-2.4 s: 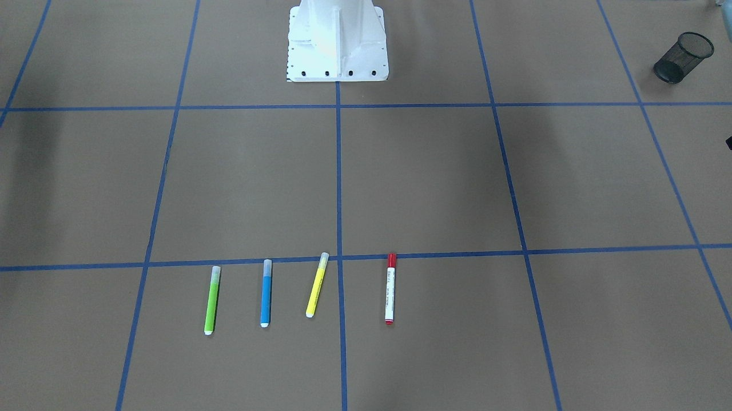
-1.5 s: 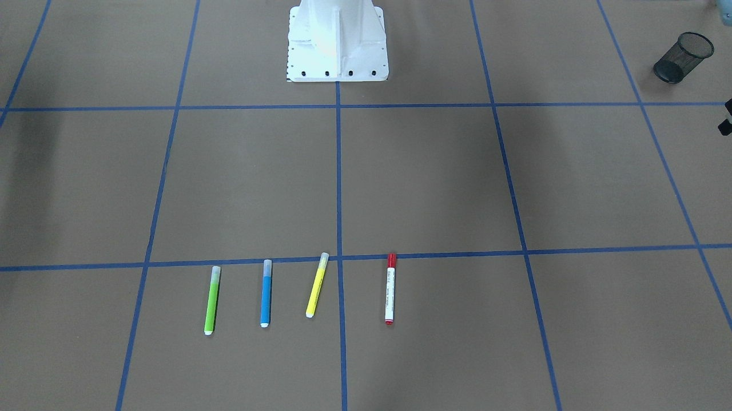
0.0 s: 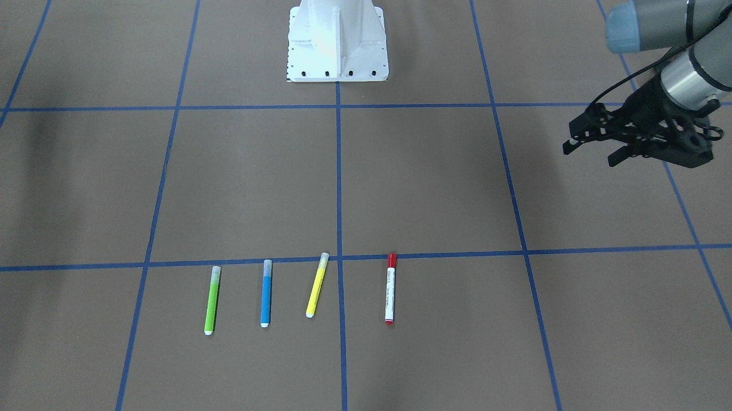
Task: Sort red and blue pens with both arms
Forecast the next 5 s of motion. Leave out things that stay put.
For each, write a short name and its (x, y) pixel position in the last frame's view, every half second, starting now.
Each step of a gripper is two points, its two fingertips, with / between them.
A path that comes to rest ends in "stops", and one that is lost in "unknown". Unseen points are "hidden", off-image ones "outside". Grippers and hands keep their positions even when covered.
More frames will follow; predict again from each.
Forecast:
red and white marker: (390, 289) (390, 289) (390, 289) (390, 289) (390, 289) (390, 289) (387, 289) (394, 285) (463, 260) (531, 234) (593, 200)
robot's left gripper: (605, 163)/(563, 151) (496, 194)/(453, 185) (437, 250)/(395, 238) (414, 260)/(376, 250) (408, 260)/(380, 252) (407, 261)/(382, 255) (398, 260)/(388, 258) (380, 260)/(372, 259) (409, 250)/(401, 249) (502, 217)/(494, 216) (593, 160)/(586, 160)
robot's right gripper: outside (8, 179)/outside (35, 174)/outside (40, 174)/outside (43, 174)/outside (46, 176)/(0, 185) (50, 176)/(5, 185) (62, 180)/(17, 189) (126, 192)/(81, 202) (217, 212)/(174, 218) (270, 253)/(228, 257)

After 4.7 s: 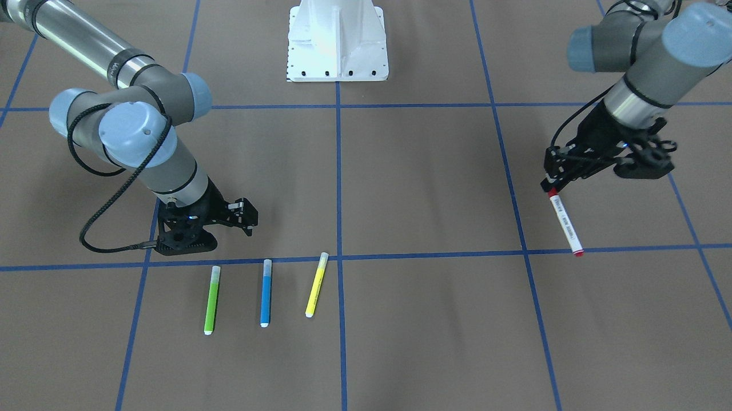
red and white marker: (565, 221) (621, 178) (627, 172) (628, 170) (633, 165) (637, 161) (653, 149) (693, 121) (729, 97) hidden hidden
blue marker: (265, 293) (265, 293) (265, 293) (265, 293) (264, 295) (262, 296) (248, 284) (204, 243) (164, 205) (147, 193) (142, 191)
robot's left gripper: (551, 190)/(544, 189) (606, 145)/(599, 145) (608, 141)/(602, 142) (608, 139)/(601, 139) (610, 137)/(603, 137) (612, 135)/(606, 135) (629, 118)/(623, 118) (684, 80)/(678, 79) (722, 77)/(716, 76) outside outside
robot's right gripper: (249, 233)/(206, 238) (280, 264)/(240, 267) (285, 270)/(253, 270) (282, 270)/(255, 269) (272, 269)/(263, 269) (272, 269)/(265, 269) (265, 265)/(257, 265) (222, 223)/(214, 223) (175, 177)/(168, 177) (160, 163)/(153, 163) (156, 163)/(149, 163)

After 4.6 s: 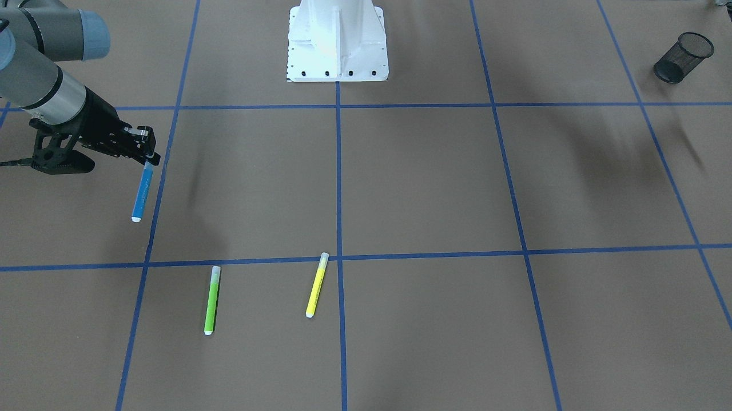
red and white marker: hidden hidden hidden hidden (706, 14) (705, 15) (702, 19) (696, 29) (692, 37) (689, 43) (686, 48)
blue marker: (143, 191) (142, 191) (140, 191) (135, 191) (120, 192) (71, 192) (26, 192) hidden hidden hidden hidden
robot's left gripper: outside outside outside outside/(729, 14) outside outside outside outside (715, 6)/(704, 11) outside outside
robot's right gripper: (159, 163)/(152, 163) (156, 163)/(149, 163) (156, 163)/(149, 164) (156, 163)/(149, 164) (143, 164)/(136, 164) (93, 170)/(85, 170) (27, 163)/(19, 163) outside outside outside outside

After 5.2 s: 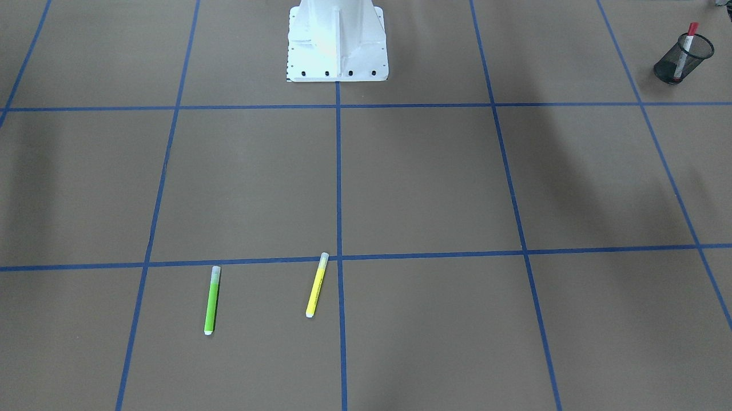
robot's left gripper: outside outside outside outside/(731, 149) outside/(728, 144) outside/(727, 140) outside/(726, 134) outside/(726, 133) outside/(726, 132) outside outside

